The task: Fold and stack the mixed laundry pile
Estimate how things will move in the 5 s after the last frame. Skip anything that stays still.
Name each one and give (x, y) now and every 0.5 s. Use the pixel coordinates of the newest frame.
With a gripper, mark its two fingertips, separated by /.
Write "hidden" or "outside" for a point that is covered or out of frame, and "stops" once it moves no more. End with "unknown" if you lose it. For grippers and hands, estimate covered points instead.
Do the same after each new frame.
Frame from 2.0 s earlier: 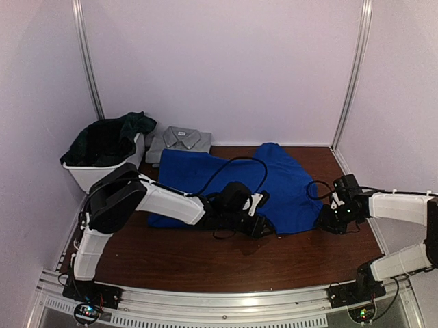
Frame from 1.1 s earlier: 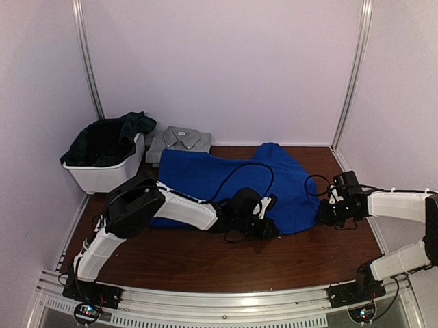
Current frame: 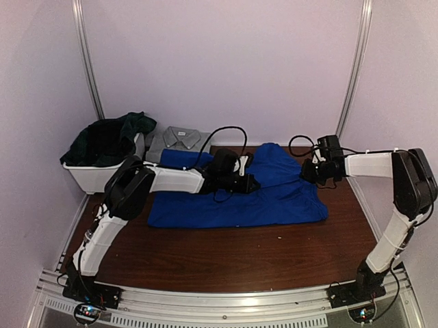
blue t-shirt: (237, 191) (237, 191) (237, 192) (236, 194) (237, 207) (237, 216) stops
left gripper: (259, 188)/(261, 185) (236, 185)/(240, 181) (212, 197)/(217, 193) (188, 219)/(192, 216) (185, 240)/(189, 237) (177, 249)/(184, 244) (174, 244)/(180, 239) (172, 241)/(177, 237) (171, 224)/(177, 219) (167, 198)/(173, 194) (161, 176)/(168, 172)
right gripper: (299, 176)/(301, 178) (296, 164)/(301, 170) (295, 175)/(300, 180) (296, 201)/(300, 204) (306, 224)/(309, 227) (308, 220)/(313, 224) (303, 212)/(307, 216) (306, 225)/(311, 228) (306, 213)/(312, 217) (295, 187)/(301, 192) (282, 166)/(288, 170)

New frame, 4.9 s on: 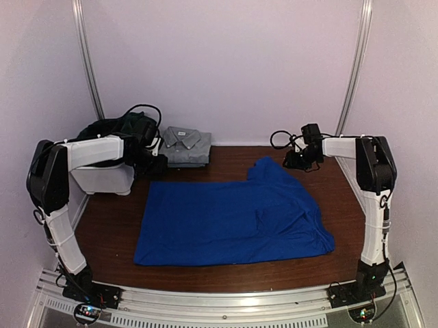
blue t-shirt: (237, 219) (237, 219) (240, 217) (245, 215) (246, 215) (245, 214) (245, 214) (245, 214) (242, 212) (240, 214) (240, 219)
left gripper: (161, 176)/(168, 172) (162, 177)/(169, 173) (162, 178)/(169, 174) (163, 180)/(170, 175) (167, 177)/(173, 172) (169, 176)/(174, 173) (170, 176)/(174, 173) (169, 178)/(173, 175) (163, 175)/(167, 172) (157, 178)/(160, 176) (152, 194)/(155, 191)
right gripper: (283, 165)/(288, 169) (281, 173)/(286, 176) (287, 174)/(290, 177) (294, 175)/(297, 177) (295, 175)/(298, 177) (295, 175)/(298, 177) (295, 175)/(298, 177) (296, 175)/(298, 177) (299, 169)/(301, 171) (303, 172)/(306, 174) (306, 184)/(309, 186)

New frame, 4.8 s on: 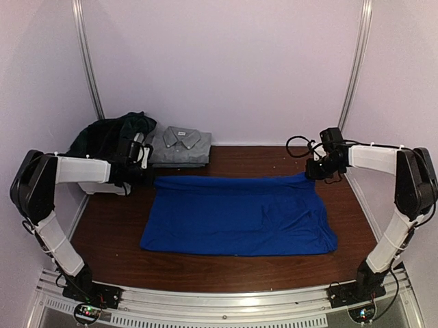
left gripper: (152, 184)/(155, 181) (151, 206)/(154, 203) (151, 206)/(154, 203) (150, 207)/(153, 204) (149, 208)/(153, 203) (158, 191)/(164, 186) (186, 190)/(193, 184) (237, 186)/(245, 180) (250, 189)/(256, 183) (263, 192)/(268, 186) (264, 189)/(267, 186)
right gripper: (306, 176)/(309, 179) (307, 193)/(309, 195) (307, 196)/(309, 198) (307, 196)/(310, 198) (305, 197)/(309, 200) (298, 177)/(304, 181) (294, 177)/(300, 181) (295, 179)/(301, 183) (294, 180)/(300, 183) (294, 180)/(299, 184) (298, 174)/(301, 177)

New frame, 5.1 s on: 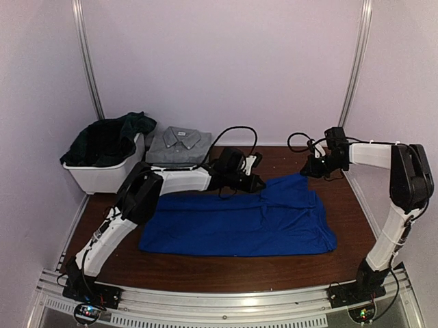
left gripper: (264, 189)/(266, 186) (265, 192)/(268, 190) (261, 206)/(265, 203) (252, 218)/(259, 214) (238, 217)/(246, 212) (223, 201)/(231, 196) (220, 202)/(228, 197) (206, 198)/(215, 192) (186, 198)/(194, 192) (169, 204)/(176, 199) (163, 212)/(168, 208)
right gripper: (300, 172)/(302, 175) (303, 183)/(305, 186) (303, 196)/(306, 199) (305, 205)/(309, 209) (300, 205)/(306, 210) (285, 202)/(292, 205) (281, 219)/(287, 222) (278, 232)/(284, 234) (266, 219)/(272, 221) (248, 195)/(254, 198) (254, 204)/(259, 206)

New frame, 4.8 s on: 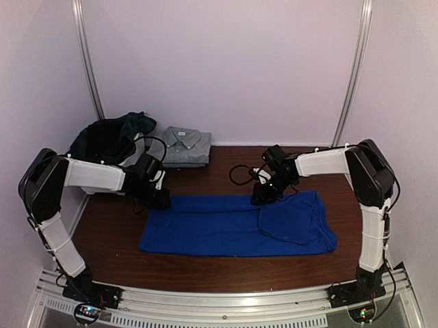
blue t-shirt: (239, 225) (241, 230) (240, 232) (236, 226) (241, 226) (243, 227) (251, 226) (257, 220) stops
left gripper: (164, 209)/(170, 205) (159, 217)/(164, 213) (172, 201)/(178, 196) (165, 218)/(170, 214) (181, 245)/(187, 242) (199, 229)/(208, 223) (212, 244)/(219, 240) (227, 246)/(234, 241) (217, 251)/(226, 245) (214, 275)/(223, 269) (216, 284)/(225, 279)
right gripper: (251, 202)/(256, 205) (260, 207)/(264, 210) (296, 202)/(302, 206) (289, 188)/(294, 191) (277, 165)/(280, 168) (281, 162)/(286, 166) (272, 174)/(276, 177) (260, 166)/(265, 169) (277, 183)/(283, 187) (290, 231)/(297, 235) (292, 264)/(299, 268)

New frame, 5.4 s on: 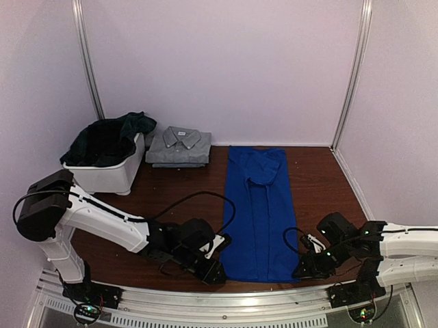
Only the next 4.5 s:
blue t-shirt: (259, 219) (259, 218) (259, 218) (259, 218) (259, 217) (259, 215) (258, 204) (259, 193) (259, 186) (259, 184)
left gripper: (218, 284)/(227, 279) (216, 284)/(224, 280) (213, 285)/(221, 280) (214, 287)/(222, 280) (216, 289)/(224, 282) (216, 284)/(223, 278) (215, 257)/(221, 251) (223, 212)/(227, 208) (226, 187)/(229, 184) (227, 187)/(231, 184)
right gripper: (292, 275)/(297, 279) (292, 272)/(295, 275) (292, 271)/(295, 274) (292, 270)/(294, 273) (291, 268)/(294, 271) (288, 262)/(291, 264) (284, 238)/(286, 241) (285, 201)/(288, 204) (282, 181)/(285, 184) (281, 179)/(284, 182)

